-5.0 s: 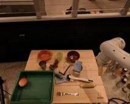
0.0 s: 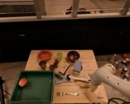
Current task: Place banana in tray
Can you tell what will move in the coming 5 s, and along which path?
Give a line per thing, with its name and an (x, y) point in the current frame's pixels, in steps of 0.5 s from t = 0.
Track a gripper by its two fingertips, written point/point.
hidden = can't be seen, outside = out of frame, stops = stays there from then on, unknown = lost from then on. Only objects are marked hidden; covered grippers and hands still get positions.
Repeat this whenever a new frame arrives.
robot's right gripper: (92, 91)/(89, 76) (90, 92)/(88, 77) (88, 92)/(86, 77) (87, 92)/(85, 78) (89, 94)/(86, 79) (90, 96)/(88, 81) (90, 94)/(88, 86) (89, 91)/(89, 90) (89, 89)/(89, 88) (89, 87)/(89, 86) (85, 85)/(84, 84)

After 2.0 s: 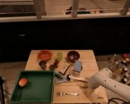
yellow banana: (88, 86) (87, 86) (87, 86) (87, 85) (86, 85) (86, 85) (86, 85) (82, 85) (79, 84) (76, 83) (73, 89)
robot's right gripper: (89, 94)/(86, 79) (90, 96)/(88, 81) (90, 94)/(88, 86) (89, 91)/(89, 90) (89, 89)/(89, 88) (89, 87)/(89, 86) (85, 85)/(84, 84) (81, 85)/(80, 83) (79, 88)/(77, 80) (78, 91)/(74, 75) (74, 90)/(71, 74)

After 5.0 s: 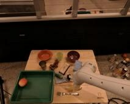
yellow banana: (73, 89) (73, 89) (73, 89) (73, 89) (73, 86) (73, 86) (72, 85) (68, 86) (64, 86) (61, 86) (57, 86)
robot's right gripper: (74, 90)/(71, 74) (74, 91)/(73, 75) (76, 92)/(74, 77) (76, 93)/(75, 79) (75, 89)/(75, 85) (76, 86)/(76, 85) (74, 85)/(74, 84) (68, 84)/(68, 83) (62, 84)/(61, 83) (57, 84)/(56, 83) (53, 84)/(52, 83)

